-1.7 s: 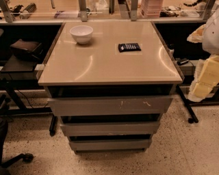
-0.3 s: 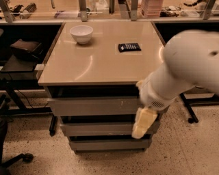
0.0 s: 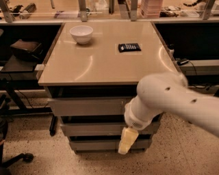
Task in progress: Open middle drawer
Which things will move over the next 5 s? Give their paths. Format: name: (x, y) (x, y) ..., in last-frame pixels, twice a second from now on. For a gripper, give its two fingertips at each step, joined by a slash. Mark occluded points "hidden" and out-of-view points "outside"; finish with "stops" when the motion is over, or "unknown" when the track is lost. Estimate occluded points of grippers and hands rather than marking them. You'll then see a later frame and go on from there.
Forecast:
robot gripper: (126, 107)/(122, 153) (121, 121)/(114, 159) (121, 127)/(114, 161) (124, 128)/(119, 162) (131, 127)/(127, 160) (131, 127)/(126, 160) (134, 128)/(126, 161) (138, 128)/(127, 160) (138, 123)/(128, 155) (138, 120)/(129, 151) (137, 117)/(130, 146)

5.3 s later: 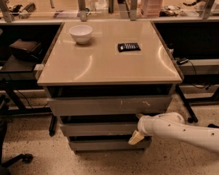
robot gripper: (137, 115)/(130, 143) (141, 114)/(133, 144) (145, 114)/(135, 145) (143, 115)/(134, 146) (143, 116)/(133, 145) (142, 117)/(133, 142) (141, 118)/(134, 135) (140, 120)/(135, 131) (140, 121)/(135, 132) (140, 122)/(136, 132) (139, 123)/(136, 133)

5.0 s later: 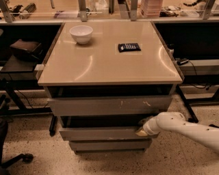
gray drawer: (109, 126) (109, 128) (109, 129) (109, 131) (109, 134) (109, 135) (109, 135) (108, 137) (108, 138) (109, 139) (109, 140)
robot gripper: (139, 123)/(136, 133) (138, 126)/(136, 135) (138, 127)/(136, 136) (138, 132)/(135, 140) (137, 138)/(135, 146) (137, 138)/(135, 146) (137, 139)/(135, 147) (137, 143)/(135, 150) (137, 145)/(135, 152) (138, 145)/(135, 153) (138, 147)/(136, 156)

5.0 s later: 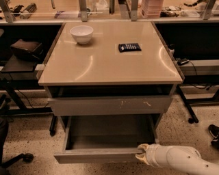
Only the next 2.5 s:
robot gripper: (138, 147)/(136, 156) (138, 150)/(136, 158) (138, 152)/(136, 160) (139, 153)/(136, 163) (142, 148)/(137, 168) (145, 143)/(137, 173)

